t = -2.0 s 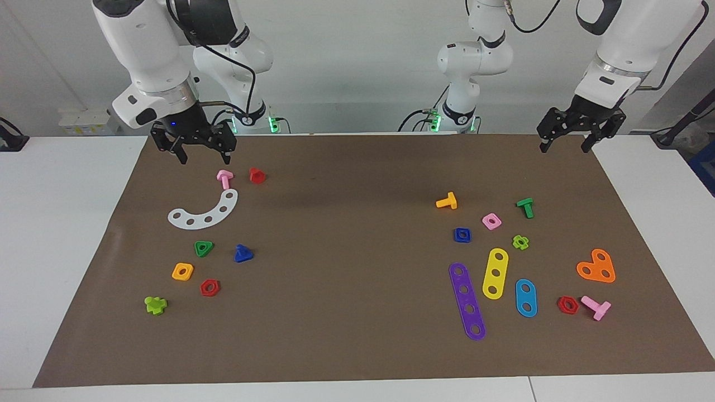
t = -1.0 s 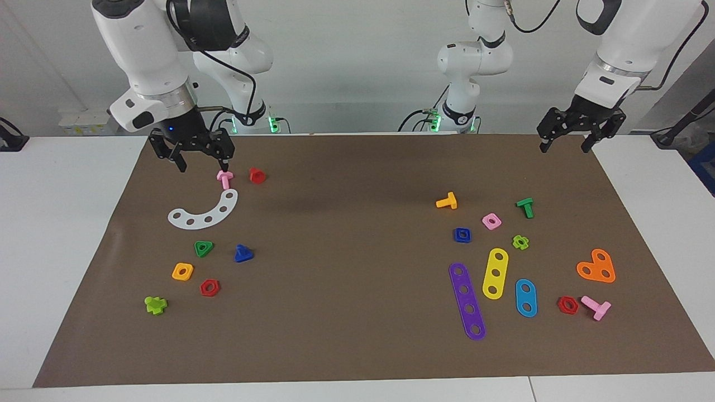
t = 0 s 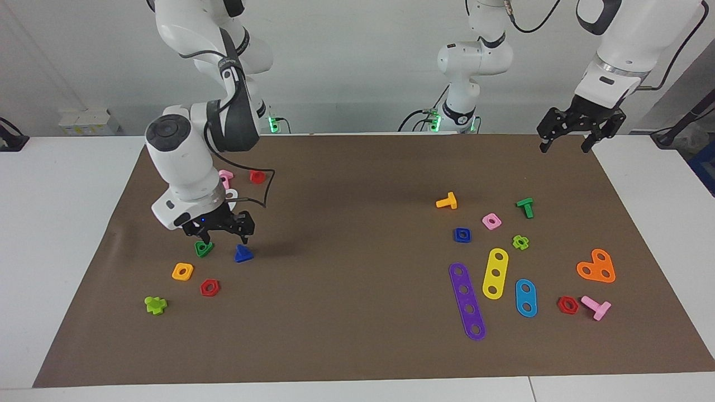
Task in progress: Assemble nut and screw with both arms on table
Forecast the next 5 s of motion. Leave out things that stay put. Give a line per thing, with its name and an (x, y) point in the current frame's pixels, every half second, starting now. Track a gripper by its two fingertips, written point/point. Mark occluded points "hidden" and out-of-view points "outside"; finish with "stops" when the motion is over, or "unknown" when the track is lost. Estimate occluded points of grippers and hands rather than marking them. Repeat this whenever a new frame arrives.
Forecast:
blue triangular-head screw: (244, 254) (244, 254) (244, 254) (242, 254) (259, 250) (299, 237) (339, 223) (359, 216) stops
robot's left gripper: (546, 149)/(585, 148) (546, 149)/(585, 148) (541, 148)/(580, 147) (502, 167)/(538, 169) (471, 211)/(503, 213) (468, 225)/(498, 228) (465, 236)/(494, 240) (462, 244)/(489, 244) (456, 243)/(480, 242) (457, 243)/(478, 243) (460, 243)/(474, 244)
robot's right gripper: (208, 240)/(243, 240) (222, 254)/(254, 254) (229, 254)/(255, 252) (236, 254)/(247, 253) (242, 252)/(249, 251) (295, 237)/(302, 237) (343, 218)/(349, 219) (359, 215)/(364, 217) (341, 215)/(367, 222) (269, 201)/(303, 207) (184, 185)/(221, 188)

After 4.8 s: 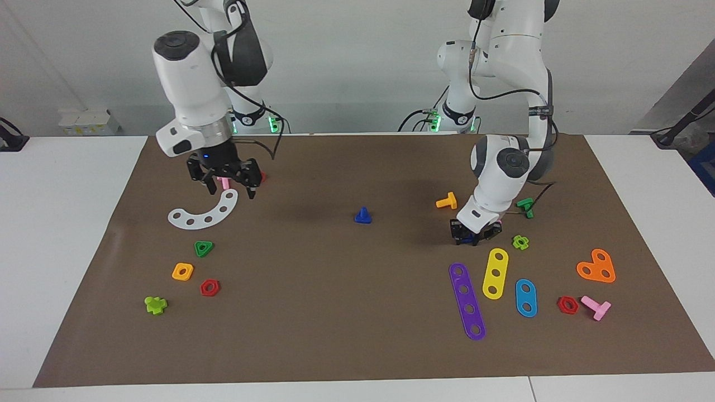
blue square nut: (466, 238) (464, 237) (424, 226) (389, 214) (371, 205) (366, 204) (364, 207) stops
robot's left gripper: (459, 243)/(475, 244) (458, 243)/(472, 244) (429, 240)/(444, 241) (377, 222)/(391, 220) (361, 215)/(375, 212) (358, 212)/(372, 209) (356, 213)/(370, 211) (356, 215)/(369, 212) (356, 216)/(369, 213) (360, 217)/(373, 214) (361, 219)/(375, 216)
robot's right gripper: (217, 192)/(253, 196) (164, 168)/(203, 171) (165, 157)/(206, 158) (175, 150)/(216, 150) (180, 150)/(221, 149) stops

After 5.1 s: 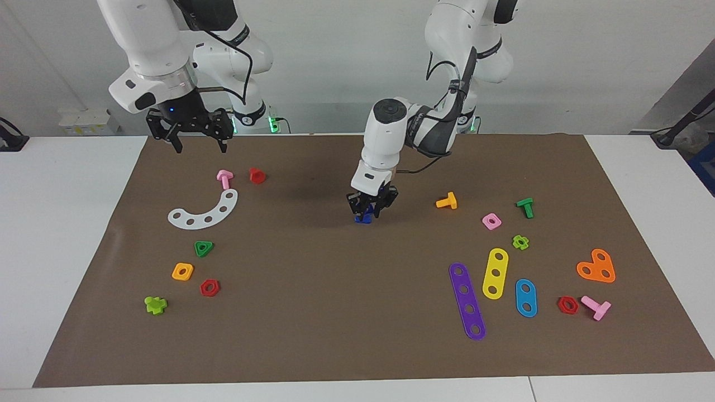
robot's left gripper: (361, 220)/(374, 217) (361, 223)/(375, 221) (360, 221)/(374, 219) (359, 221)/(372, 218) (359, 216)/(372, 213) (358, 218)/(370, 216) (360, 219)/(360, 219) (371, 225)/(382, 222) (433, 218)/(455, 215) (493, 188)/(529, 187) (516, 162)/(554, 162)

